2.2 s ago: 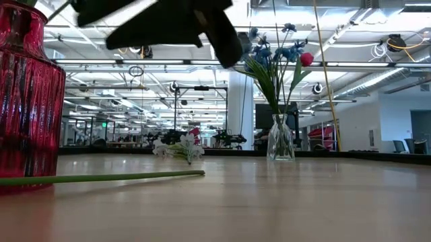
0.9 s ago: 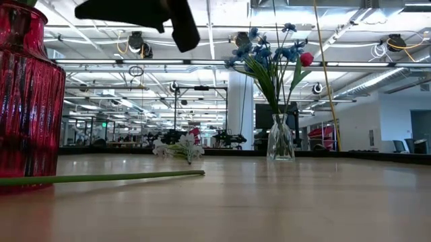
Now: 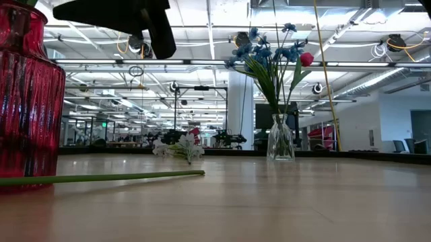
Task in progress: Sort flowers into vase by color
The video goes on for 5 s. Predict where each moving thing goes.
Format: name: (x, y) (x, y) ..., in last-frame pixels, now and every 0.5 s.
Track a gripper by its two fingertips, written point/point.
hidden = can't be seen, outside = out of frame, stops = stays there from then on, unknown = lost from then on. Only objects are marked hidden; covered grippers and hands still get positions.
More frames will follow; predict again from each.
red ribbed glass vase: (17, 104) (19, 104) (26, 106) (40, 108) (53, 110) (54, 110) (48, 110) (42, 109) stops
green-stemmed flower: hidden (38, 3) (49, 8) (62, 12) (70, 14) (70, 15) (67, 14) (63, 14) (65, 15) (70, 16) (70, 17)
robot's right gripper: outside/(54, 5) outside outside outside outside outside outside outside outside outside outside

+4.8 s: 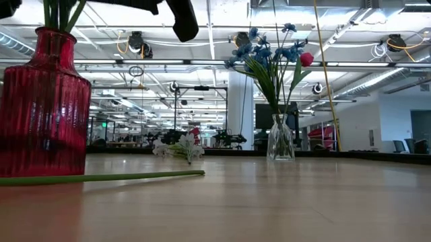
red ribbed glass vase: (46, 110) (37, 108) (37, 108) (37, 108) (37, 108) (37, 108) (37, 108) (37, 108) (32, 110) (29, 110) (28, 111)
red tulip: (61, 179) (61, 179) (61, 179) (61, 179) (61, 179) (61, 179) (61, 179) (61, 179) (61, 180) (114, 180) (201, 178)
green-stemmed flower: (75, 17) (64, 17) (59, 20) (58, 20) (58, 20) (58, 20) (58, 20) hidden hidden hidden (44, 22)
robot's right gripper: outside outside/(90, 9) outside/(163, 9) (186, 5)/(192, 27) outside/(186, 24) outside/(183, 11) outside outside outside outside (259, 190)/(259, 190)

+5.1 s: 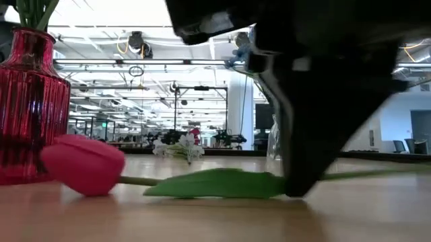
red tulip: (219, 178) (262, 155) (297, 125) (300, 75) (293, 37) (288, 37) (280, 52) (277, 69) (277, 85) (279, 83) (283, 84)
robot's left gripper: outside outside outside outside (117, 3)/outside (157, 23)/(159, 13) (159, 29)/(161, 17) (159, 30)/(161, 17) (159, 30)/(161, 17) (159, 31)/(161, 19) (158, 34)/(159, 22)
robot's right gripper: (299, 182)/(299, 182) (327, 136)/(327, 136) (312, 125)/(312, 125) (291, 69)/(291, 69) (289, 32)/(289, 32) (283, 29)/(283, 29) (275, 44)/(275, 44) (278, 63)/(278, 63) (275, 83)/(275, 83) (275, 79)/(276, 81) (281, 79)/(283, 84)

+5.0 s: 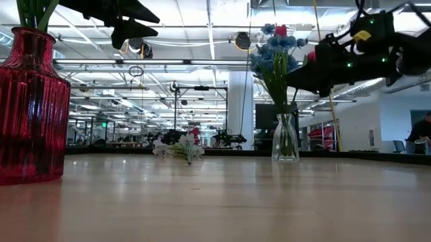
white flower bunch: (180, 149) (180, 149) (180, 149) (180, 149) (180, 149) (177, 142) (171, 129) (166, 116) (188, 90) (227, 55) (259, 27)
robot's left gripper: (158, 34)/(159, 22) (155, 44)/(156, 35) (128, 64)/(132, 60) (118, 60)/(120, 55) (109, 70)/(110, 65) stops
robot's right gripper: (281, 79)/(283, 84) (307, 66)/(311, 72) (326, 60)/(326, 61) (242, 107)/(242, 107) (195, 124)/(195, 124) (180, 128)/(192, 130) (181, 150)/(195, 151) (183, 159)/(184, 159) (206, 59)/(206, 59) (229, 47)/(229, 47) (263, 22)/(263, 22)

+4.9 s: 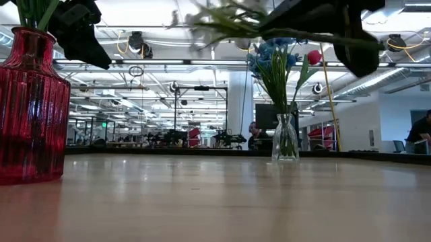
red ribbed glass vase: (28, 111) (28, 111) (28, 111) (28, 111) (32, 112) (30, 111) (21, 109) (45, 112) (70, 115) (100, 118) (104, 118)
white flower bunch: (259, 27) hidden hidden hidden (44, 3) (39, 10) (28, 17) (53, 29) (78, 41) (108, 48) (114, 48)
green-stemmed flower: (44, 22) (44, 22) (44, 22) (44, 22) (50, 24) (46, 22) (36, 19) (61, 26) (87, 33) (114, 42) (118, 43)
robot's right gripper: (259, 37)/(259, 37) outside outside outside outside outside outside outside outside/(78, 2) (76, 2)/(106, 11) outside

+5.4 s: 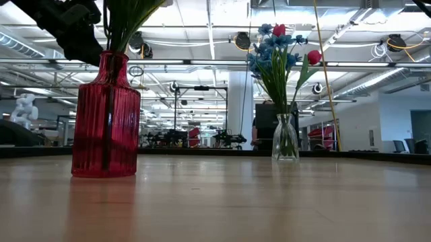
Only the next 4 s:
robot's right gripper: outside outside outside outside outside outside outside (300, 77)/(300, 77) (328, 101)/(328, 101)

